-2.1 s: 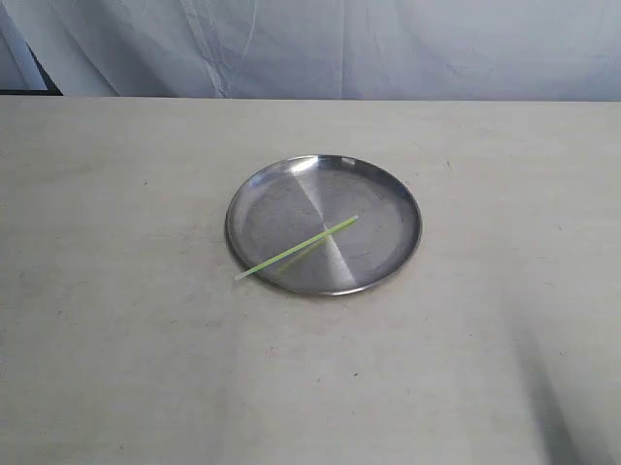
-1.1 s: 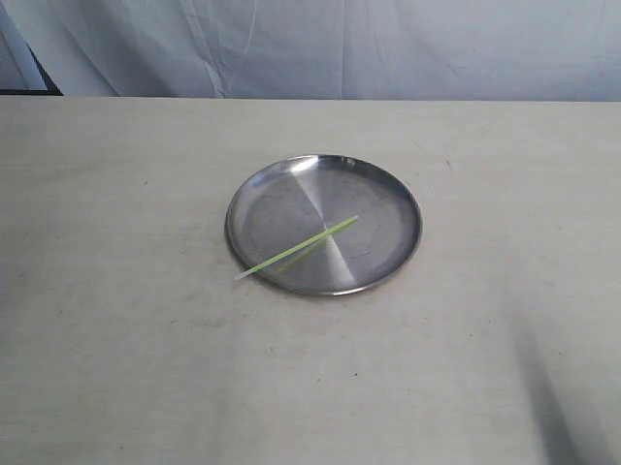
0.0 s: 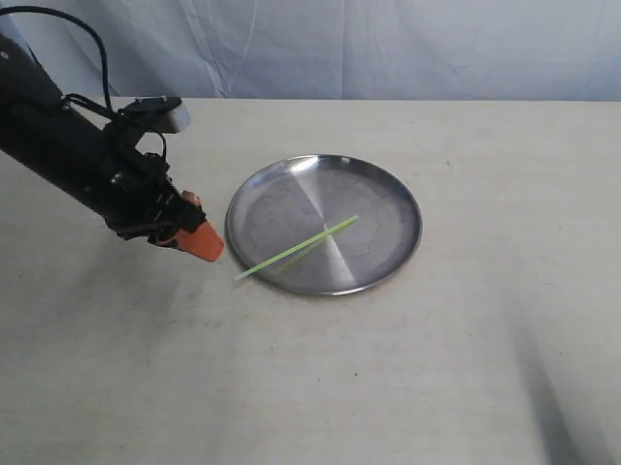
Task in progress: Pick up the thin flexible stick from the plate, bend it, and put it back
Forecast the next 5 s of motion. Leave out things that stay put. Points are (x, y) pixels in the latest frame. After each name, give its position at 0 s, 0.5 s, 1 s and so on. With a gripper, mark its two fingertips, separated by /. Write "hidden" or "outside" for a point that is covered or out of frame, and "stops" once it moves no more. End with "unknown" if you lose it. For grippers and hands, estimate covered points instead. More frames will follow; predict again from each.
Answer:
thin green glow stick: (297, 248) (297, 248) (297, 248) (297, 248) (296, 247) (294, 245) (295, 242) (317, 218) (356, 198) (407, 227) (446, 249)
robot's left gripper: (195, 245)/(222, 256) (213, 251)/(241, 266) (225, 269)/(250, 288) (232, 267)/(257, 287) (238, 274)/(262, 293) (250, 283)/(253, 285) (247, 290)/(249, 292) (250, 249)/(253, 251) (303, 264)/(306, 266) (354, 329)/(356, 333) (359, 331)/(362, 335)

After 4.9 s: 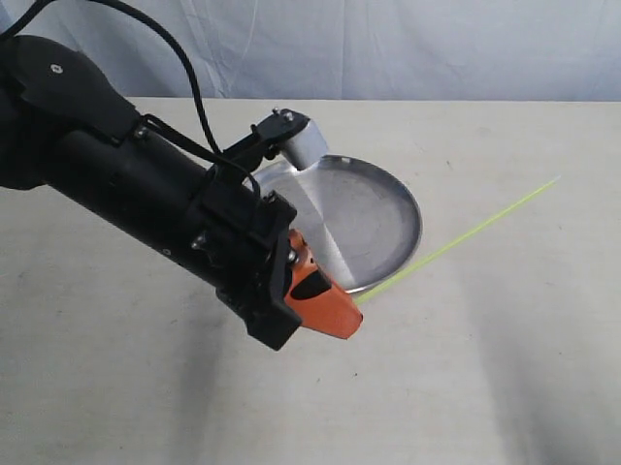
thin green glow stick: (444, 249) (452, 249) (453, 250) (454, 252) (456, 243) (459, 233) (464, 242) (468, 257) (469, 278) (461, 294) (451, 300)
robot's left gripper: (358, 330)/(361, 335) (363, 330)/(365, 335) (366, 328)/(368, 333) (367, 329)/(369, 334) (364, 337)/(366, 342) (368, 344)/(370, 349) (389, 340)/(390, 346) (404, 331)/(405, 336) (419, 303)/(421, 308) (429, 244)/(432, 248) (426, 237)/(429, 240)
robot's right gripper: outside outside (589, 143)/(577, 193) (496, 164)/(496, 178) (488, 171)/(488, 173) (459, 152)/(460, 153) (460, 166)/(461, 167) (457, 189)/(458, 190) (452, 200)/(453, 201) (442, 208)/(443, 208) (436, 207)/(437, 208)

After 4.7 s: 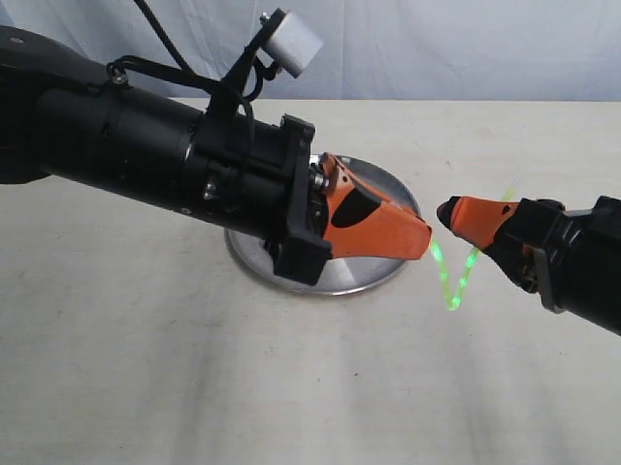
thin green glow stick: (455, 298) (448, 301) (439, 303) (419, 304) (410, 303) (439, 276) (484, 185) (523, 115) (532, 98) (524, 105) (528, 91)
robot's left gripper: (429, 241)/(432, 245) (425, 235)/(429, 238) (421, 228)/(424, 230) (415, 219)/(419, 222) (410, 214)/(410, 214) (341, 159)/(341, 159) (331, 128)/(374, 96) (339, 112)/(380, 67) (385, 103)/(441, 61) (411, 66)/(418, 61) (415, 77)/(450, 50)
robot's right gripper: (439, 206)/(440, 207) (435, 207)/(436, 208) (428, 205)/(429, 206) (423, 206)/(423, 207) (407, 201)/(408, 202) (452, 196)/(453, 196) (523, 103)/(523, 105) (596, 18)/(596, 19) outside/(600, 1) outside/(586, 1) outside

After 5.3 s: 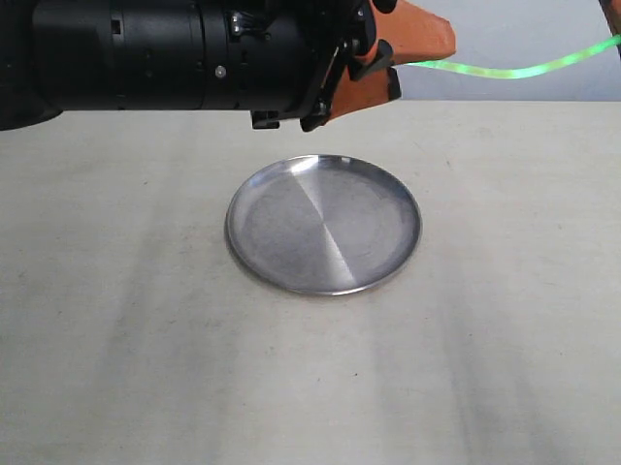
thin green glow stick: (537, 71) (519, 66) (491, 87) (445, 92) (347, 150) (327, 168) (312, 202) (300, 230) (294, 244) (295, 265) (297, 278)
robot's left gripper: (406, 85)/(461, 40) (430, 24)/(433, 21) (413, 19)/(416, 17) (371, 32)/(374, 30) (328, 57)/(330, 56) (313, 56)/(316, 55) (334, 75)/(337, 75) (334, 106)/(337, 106) (329, 128)/(331, 129) (321, 164)/(324, 165) (316, 205)/(319, 206)
robot's right gripper: outside outside (544, 9)/(545, 10) (476, 3)/(476, 4) (353, 47)/(354, 48) (317, 90)/(318, 90) (306, 148)/(307, 148) (294, 186)/(295, 186) (290, 207)/(291, 206) (296, 223)/(297, 222) (298, 233)/(300, 232)

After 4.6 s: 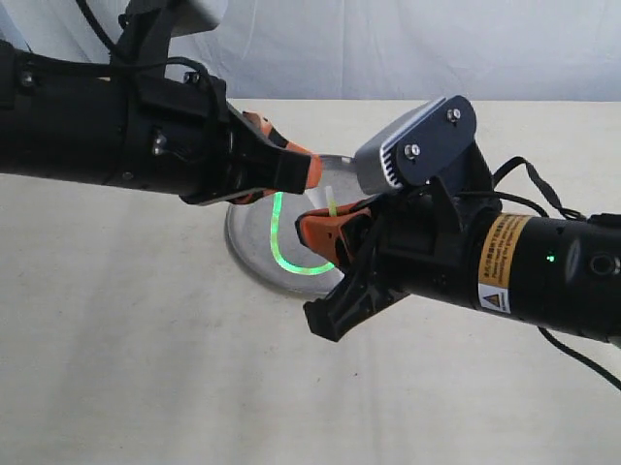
thin green glow stick: (295, 269) (298, 280) (301, 291) (304, 301) (304, 304) (313, 311) (351, 328) (354, 282) (347, 199) (341, 207) (328, 218)
robot's left gripper: (321, 170)/(324, 171) (315, 212)/(317, 213) (303, 235)/(305, 237) (287, 254)/(289, 256) (283, 262)/(285, 264) (286, 265)/(288, 266) (242, 228)/(267, 249) (115, 163)/(126, 167) (96, 206)/(96, 206) (95, 208)/(96, 208) (100, 198)/(101, 198)
robot's right gripper: (295, 227)/(296, 226) (299, 233)/(300, 232) (300, 238)/(301, 237) (297, 248)/(298, 247) (296, 255)/(297, 253) (302, 257)/(303, 256) (322, 259)/(323, 258) (308, 197)/(309, 196) (340, 151)/(341, 151) (349, 173)/(350, 173) (346, 188)/(378, 190)

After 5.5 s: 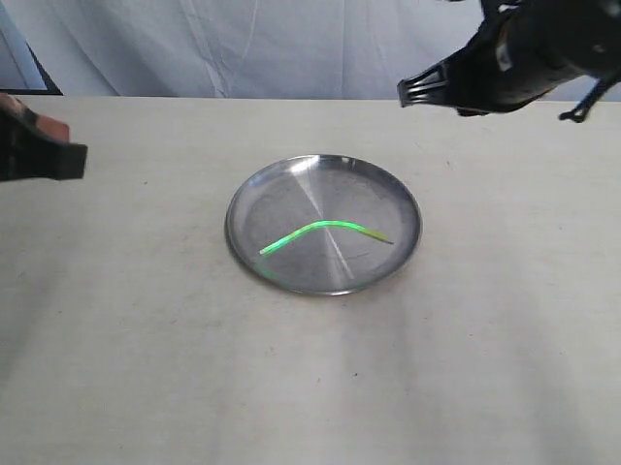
robot's left gripper: (67, 135)/(67, 136) outside outside outside outside outside outside outside outside outside outside
robot's right gripper: (449, 96)/(471, 90) outside outside outside outside stops

